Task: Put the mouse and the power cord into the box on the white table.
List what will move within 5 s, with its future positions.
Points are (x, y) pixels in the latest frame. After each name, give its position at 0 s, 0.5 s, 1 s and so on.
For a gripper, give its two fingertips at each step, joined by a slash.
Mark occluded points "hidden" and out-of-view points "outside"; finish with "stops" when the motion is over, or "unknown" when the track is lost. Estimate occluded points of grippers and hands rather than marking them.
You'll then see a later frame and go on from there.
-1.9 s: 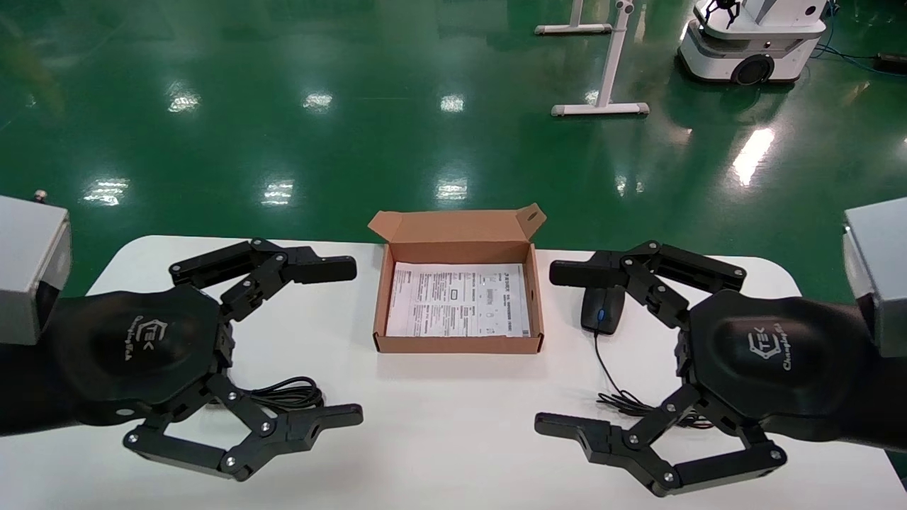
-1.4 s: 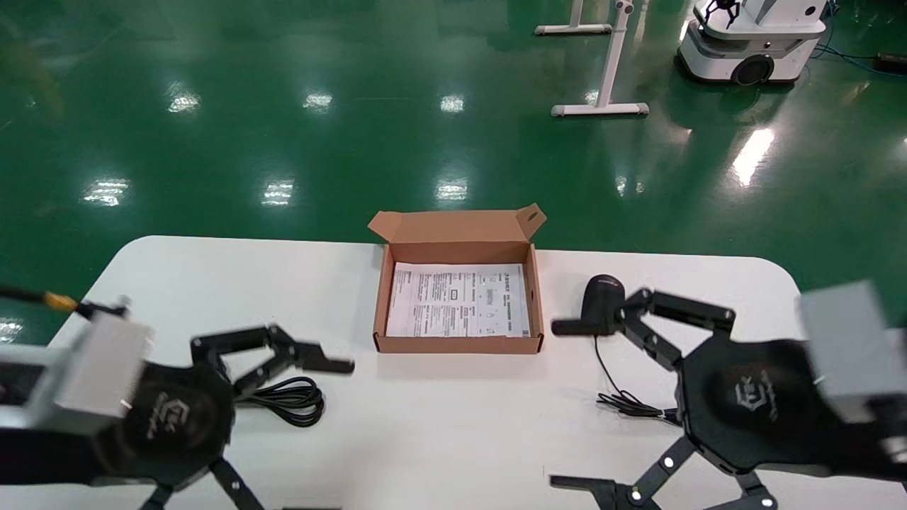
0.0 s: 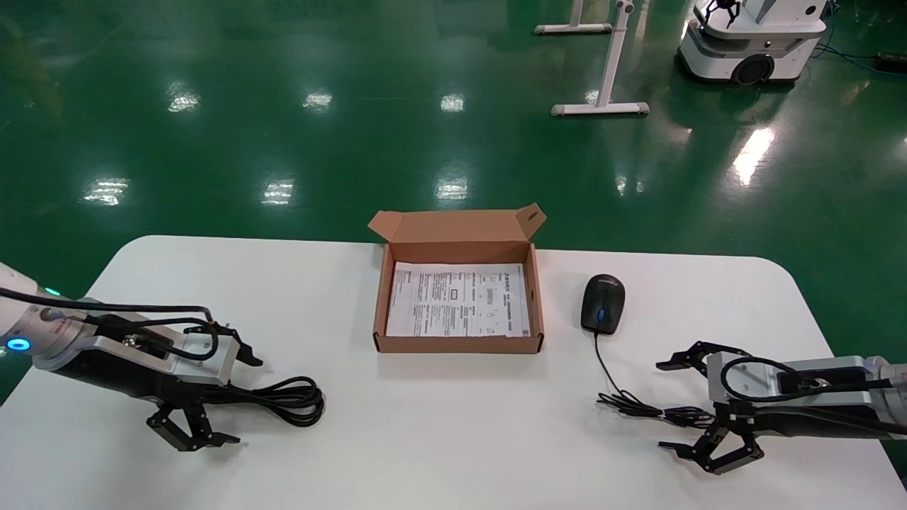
black wired mouse: (602, 305) (602, 305) (602, 304) (595, 296) (567, 265) (520, 264) (460, 284) (401, 303) (406, 295) stops
bundled black power cord: (264, 399) (264, 399) (263, 401) (263, 373) (268, 204) (268, 113) (267, 76) (265, 38) (320, 95) (372, 150) (410, 201)
robot's left gripper: (228, 435)/(252, 374) (231, 433)/(253, 375) (238, 427)/(254, 384) (249, 410)/(255, 392) (264, 262)/(264, 255) (278, 34)/(276, 26) (231, 15)/(229, 7) (256, 50)/(255, 43) (294, 85)/(294, 77) (406, 188)/(406, 182) (474, 252)/(474, 246)
robot's right gripper: (674, 441)/(671, 378) (672, 440)/(669, 381) (666, 431)/(664, 389) (661, 412)/(661, 396) (646, 261)/(647, 256) (530, 175)/(530, 170) (475, 237)/(476, 233) (473, 271)/(473, 265) (480, 260)/(481, 241) (571, 205)/(581, 162) (690, 230)/(709, 172)

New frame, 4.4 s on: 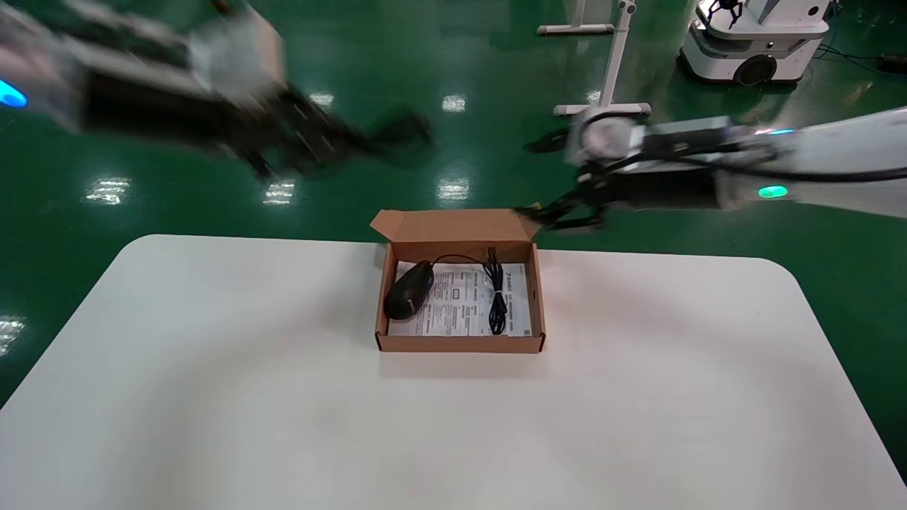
bundled black power cord: (364, 140) (402, 191) (440, 241) (478, 292) stops
robot's left gripper: (376, 162)/(376, 155) (473, 248)/(474, 243) (464, 256)/(464, 251) (461, 269)/(462, 260) (470, 278)/(467, 249) (455, 284)/(443, 230) (415, 301)/(399, 227) (358, 366)/(352, 263) (332, 416)/(334, 293) (338, 403)/(338, 286) (339, 399)/(339, 283)
robot's right gripper: (542, 210)/(549, 172) (675, 225)/(693, 168) (708, 247)/(728, 186) (695, 263)/(714, 203) (664, 252)/(687, 192) (630, 252)/(654, 188) (599, 281)/(620, 206) (570, 371)/(580, 267) (560, 426)/(564, 302) (564, 410)/(570, 292) (565, 406)/(571, 289)

